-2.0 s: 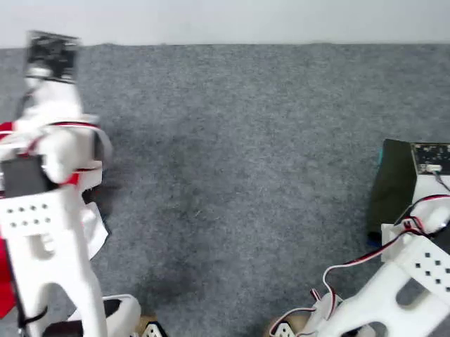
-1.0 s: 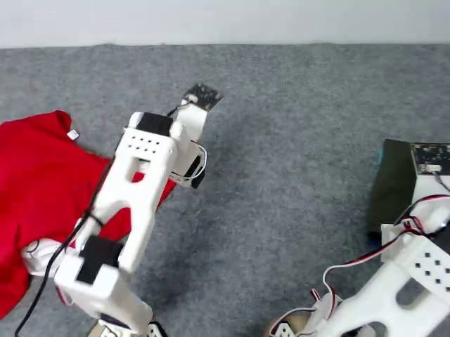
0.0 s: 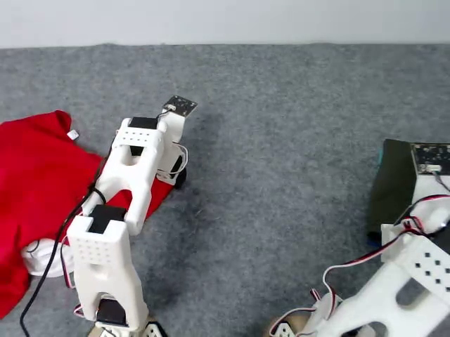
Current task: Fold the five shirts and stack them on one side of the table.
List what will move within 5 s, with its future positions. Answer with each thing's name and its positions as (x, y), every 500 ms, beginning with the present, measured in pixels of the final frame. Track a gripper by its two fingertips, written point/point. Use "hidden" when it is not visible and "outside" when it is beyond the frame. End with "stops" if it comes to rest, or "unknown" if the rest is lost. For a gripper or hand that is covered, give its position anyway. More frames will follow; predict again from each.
red t-shirt: (53, 190) (53, 190) (50, 192) (79, 196) (130, 202) (180, 207) (198, 211) (198, 211) (198, 211) (198, 212) (197, 191)
left gripper: (176, 189)/(151, 178) (163, 184)/(156, 180) (146, 130)/(139, 127) (141, 120)/(134, 116) (145, 138)/(138, 134) (149, 156)/(142, 152) (147, 173)/(140, 169) (146, 178)/(139, 174) (144, 178)/(137, 174) (141, 185)/(134, 181) (133, 119)/(125, 115)
right gripper: (408, 246)/(418, 247) (408, 246)/(418, 247) (408, 246)/(418, 247) (393, 247)/(404, 247) (370, 249)/(380, 246) (346, 251)/(357, 246) (305, 250)/(320, 242) (272, 244)/(288, 233) (261, 242)/(278, 231) (265, 239)/(273, 234) (326, 175)/(331, 170)

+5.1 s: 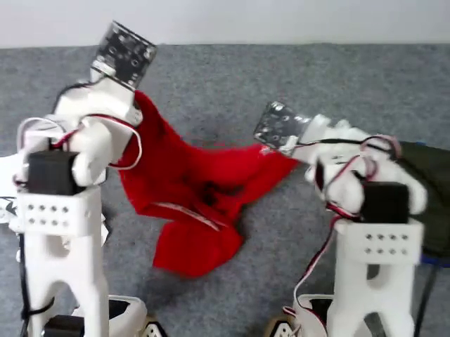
red t-shirt: (197, 185) (211, 136) (209, 124) (203, 148) (197, 184) (224, 176) (224, 167) (231, 154) (232, 164) (231, 188) (229, 199)
left gripper: (131, 102)/(123, 98) (89, 33)/(77, 33) (32, 9)/(22, 15) (3, 24)/(0, 33) (15, 39)/(1, 39) (129, 29)/(121, 25) (150, 19)/(143, 15) (154, 7)/(147, 4) (156, 39)/(149, 35) (144, 105)/(138, 100) (140, 183)/(136, 176)
right gripper: (340, 159)/(346, 154) (387, 54)/(394, 50) (431, 55)/(438, 51) (443, 121)/(448, 118) (435, 146)/(444, 144) (371, 131)/(378, 127) (357, 105)/(364, 101) (357, 72)/(364, 68) (350, 92)/(356, 87) (352, 137)/(358, 133) (349, 190)/(354, 185)

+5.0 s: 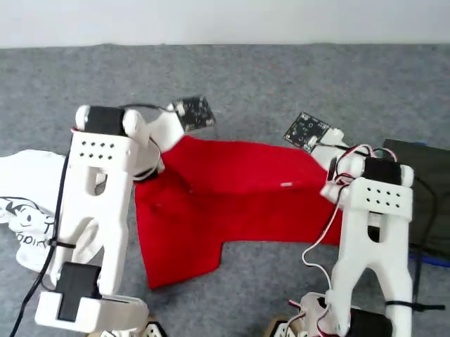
left gripper: (141, 178)/(136, 172) (136, 241)/(133, 234) (137, 265)/(130, 256) (140, 253)/(125, 241) (144, 219)/(125, 209) (152, 204)/(133, 196) (151, 204)/(132, 196) stops
right gripper: (349, 188)/(354, 184) (347, 208)/(353, 204) (355, 214)/(364, 208) (353, 218)/(367, 207) (337, 209)/(353, 199) (330, 189)/(348, 180) (337, 167)/(355, 159) (338, 172)/(356, 167) (339, 177)/(358, 174) (341, 173)/(356, 171) (340, 174)/(349, 172)

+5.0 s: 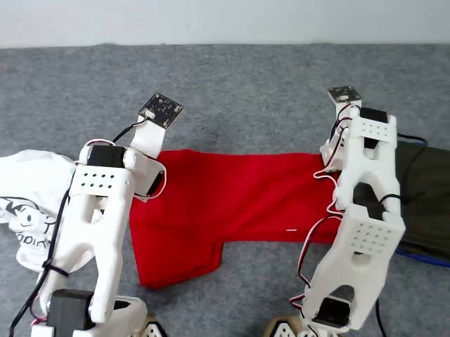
red t-shirt: (229, 206) (230, 203) (232, 201) (232, 201) (232, 201) (232, 201) (232, 201) (232, 201) (232, 201) (230, 204) (236, 197)
left gripper: (150, 201)/(131, 193) (150, 202)/(131, 194) (150, 203)/(131, 195) (150, 204)/(131, 195) (150, 204)/(131, 195) (141, 196)/(122, 188) outside outside outside outside outside
right gripper: (340, 174)/(348, 172) (342, 176)/(351, 174) (343, 178)/(353, 175) (342, 200)/(354, 200) (346, 217)/(358, 220) (333, 195)/(348, 196) (276, 226)/(286, 220) (210, 273)/(212, 258) (190, 283)/(193, 264) (185, 277)/(186, 267) (190, 228)/(191, 222)

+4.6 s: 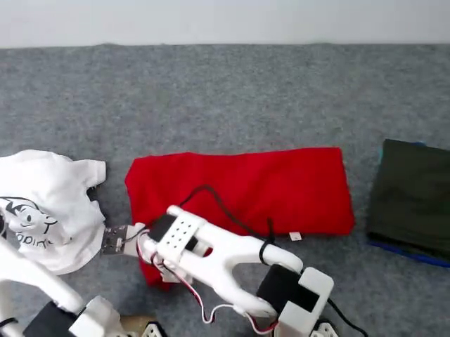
red t-shirt: (229, 205) (237, 194) (239, 192) (239, 192) (239, 192) (239, 192) (239, 192) (239, 192) (239, 192) (239, 192) (225, 191)
left gripper: outside outside outside outside outside outside (29, 231)/(12, 236) (44, 226)/(25, 230) stops
right gripper: (184, 275)/(185, 268) (191, 217)/(193, 210) (203, 188)/(206, 179) (215, 182)/(221, 173) (228, 180)/(236, 171) (240, 178)/(250, 170) (305, 173)/(319, 169) (324, 181)/(341, 179) (325, 192)/(344, 191) (328, 197)/(336, 196) (294, 188)/(301, 186)

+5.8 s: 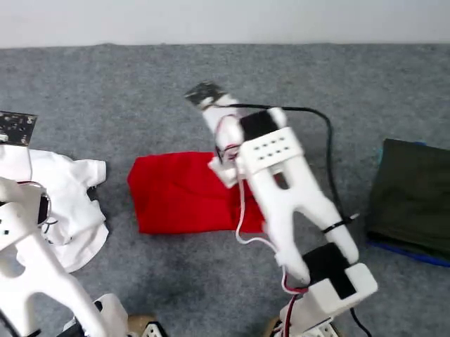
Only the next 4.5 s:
red t-shirt: (202, 188) (188, 185) (184, 188) stops
left gripper: (45, 227)/(27, 232) (46, 225)/(28, 229) (46, 225)/(28, 229) (46, 225)/(28, 229) (46, 225)/(28, 229) (32, 229)/(15, 234) (22, 231)/(6, 237) outside outside outside
right gripper: (239, 176)/(245, 171) (192, 168)/(197, 163) (159, 168)/(163, 163) (146, 176)/(156, 161) (202, 168)/(214, 159) (164, 192)/(172, 181) (163, 200)/(168, 190) (182, 204)/(190, 193) (200, 211)/(211, 200) (218, 218)/(232, 207)

